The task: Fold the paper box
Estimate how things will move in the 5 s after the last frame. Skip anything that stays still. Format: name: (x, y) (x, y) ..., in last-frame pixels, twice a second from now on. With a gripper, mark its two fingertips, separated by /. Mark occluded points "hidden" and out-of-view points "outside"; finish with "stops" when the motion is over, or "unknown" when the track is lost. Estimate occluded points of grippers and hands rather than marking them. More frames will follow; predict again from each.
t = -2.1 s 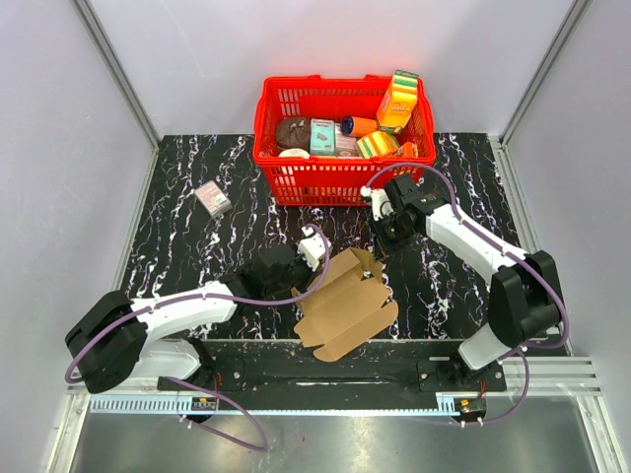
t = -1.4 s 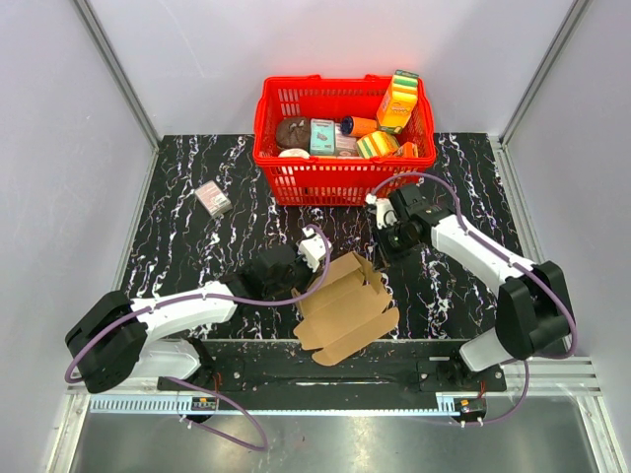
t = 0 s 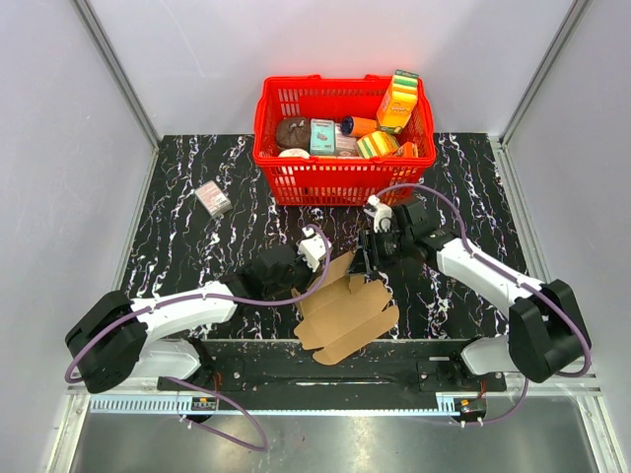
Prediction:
right gripper: (350, 272)/(368, 275) (369, 259)/(386, 262) (389, 246)/(405, 248) (380, 250)/(391, 252) (374, 256)/(384, 258) (369, 265)/(380, 267) (365, 274)/(376, 275) (357, 275)/(369, 277) (352, 273)/(364, 276) (347, 271)/(359, 275) (344, 269)/(356, 274)

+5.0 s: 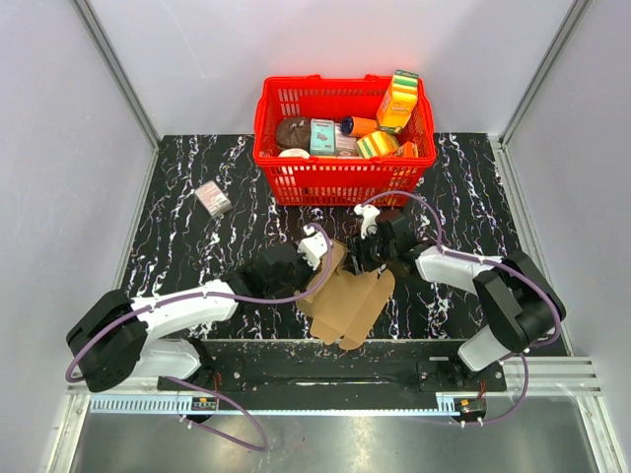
brown cardboard box: (343, 295) (343, 292) (342, 290) (340, 288) (340, 288) (340, 287) (340, 284) (339, 281) (338, 278) stops
left gripper: (311, 285)/(306, 280) (311, 283)/(306, 278) (309, 280)/(304, 275) (306, 277)/(301, 272) (306, 272)/(301, 267) (310, 266)/(305, 261) (310, 263)/(305, 258) (308, 260)/(303, 255) (306, 257)/(301, 252) stops
right gripper: (344, 269)/(356, 274) (342, 268)/(354, 276) (340, 266)/(353, 275) (339, 264)/(352, 274) (339, 264)/(352, 274) (339, 261)/(351, 271) (339, 256)/(352, 266) (338, 253)/(351, 263) (335, 252)/(349, 262) (334, 245)/(349, 255) (332, 239)/(349, 249)

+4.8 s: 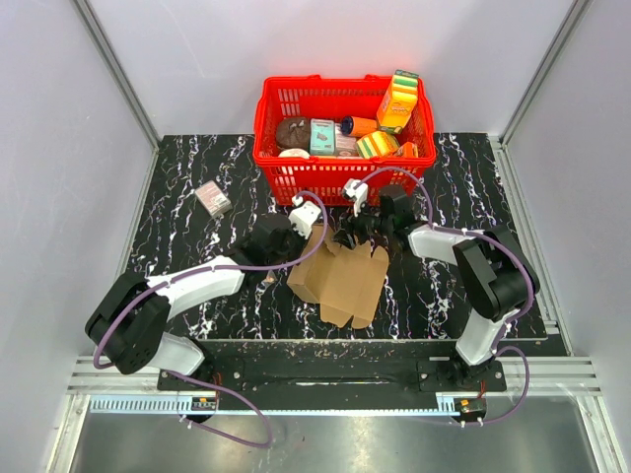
brown cardboard box: (338, 276) (338, 276) (339, 275) (343, 273) (342, 274) (341, 279) (345, 289) (353, 297) (356, 299) stops
left gripper: (306, 256)/(301, 251) (305, 255)/(300, 250) (305, 254)/(300, 249) (307, 253)/(302, 248) (307, 251)/(302, 247) (307, 251)/(302, 246) (307, 254)/(302, 249) (306, 256)/(301, 251) (293, 254)/(288, 249) (280, 252)/(275, 247) (270, 250)/(265, 246)
right gripper: (333, 239)/(349, 249) (330, 240)/(347, 248) (327, 241)/(345, 248) (328, 238)/(345, 245) (328, 236)/(345, 244) (331, 240)/(348, 246) (341, 248)/(353, 252) (351, 258)/(358, 258) (355, 262)/(361, 261) (357, 266)/(363, 264) (359, 269)/(364, 266)

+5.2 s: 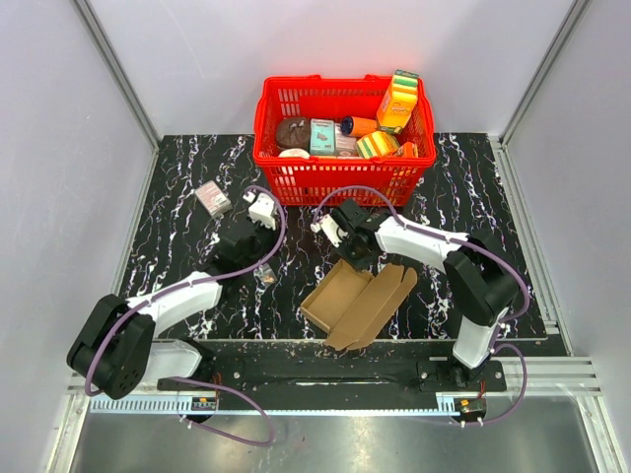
brown cardboard box: (357, 303) (364, 301) (373, 298) (377, 295) (380, 292) (381, 287) (377, 280) stops
left gripper: (268, 249)/(263, 245) (261, 250)/(255, 247) (256, 253)/(251, 250) stops
right gripper: (359, 269)/(364, 266) (357, 269)/(362, 265) (352, 265)/(354, 261) (350, 269)/(351, 265) (348, 273)/(347, 268) (347, 272)/(345, 266) (343, 263)/(342, 253) (346, 265)/(352, 257) (349, 268)/(362, 263) (350, 275)/(366, 269) (352, 276)/(364, 272)

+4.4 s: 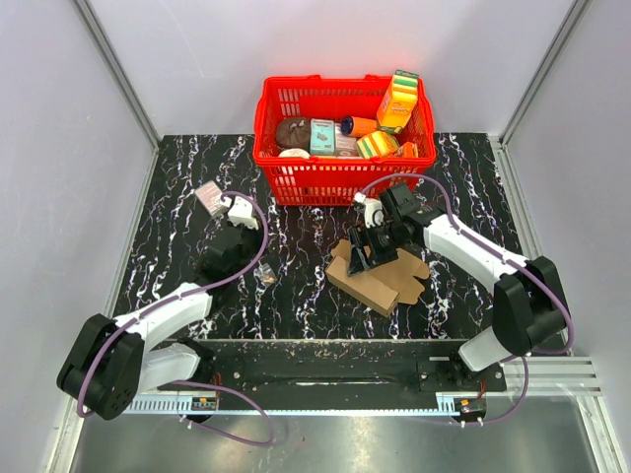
brown cardboard box: (377, 279) (380, 280) (383, 281) (383, 279) (384, 263) (385, 260) (381, 259) (381, 258) (380, 259) stops
right gripper: (350, 275)/(366, 269) (351, 276)/(364, 271) (353, 278)/(362, 273) (353, 280)/(361, 278) (350, 288)/(356, 287) (352, 308)/(360, 310) (349, 314)/(358, 317) (347, 315)/(357, 319) (335, 314)/(347, 321) (329, 309)/(343, 320) (326, 303)/(341, 318)

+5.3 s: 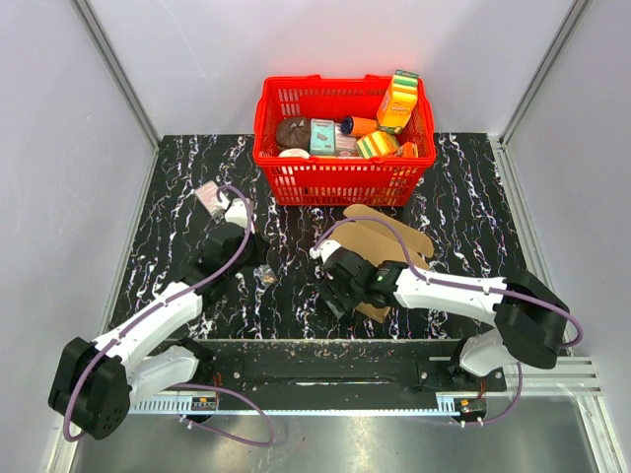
small clear plastic packet: (265, 275) (265, 275) (265, 275) (265, 275) (267, 276) (271, 275) (287, 276) (313, 275) (339, 275) (359, 287) (370, 302)
left gripper: (267, 259)/(253, 253) (272, 265)/(256, 262) (275, 270)/(259, 269) (275, 271)/(260, 271) (273, 272)/(263, 272) (272, 272)/(266, 272) (286, 272)/(281, 272) (313, 272)/(308, 272) (340, 273)/(335, 273) (359, 274)/(350, 276) (368, 275)/(353, 281)
right gripper: (324, 299)/(339, 317) (326, 287)/(342, 311) (335, 279)/(348, 308) (337, 277)/(350, 307) (338, 276)/(352, 307) (341, 274)/(353, 306) (350, 271)/(361, 301) (362, 268)/(372, 296) (374, 265)/(383, 290) (381, 263)/(390, 287) (383, 261)/(391, 286)

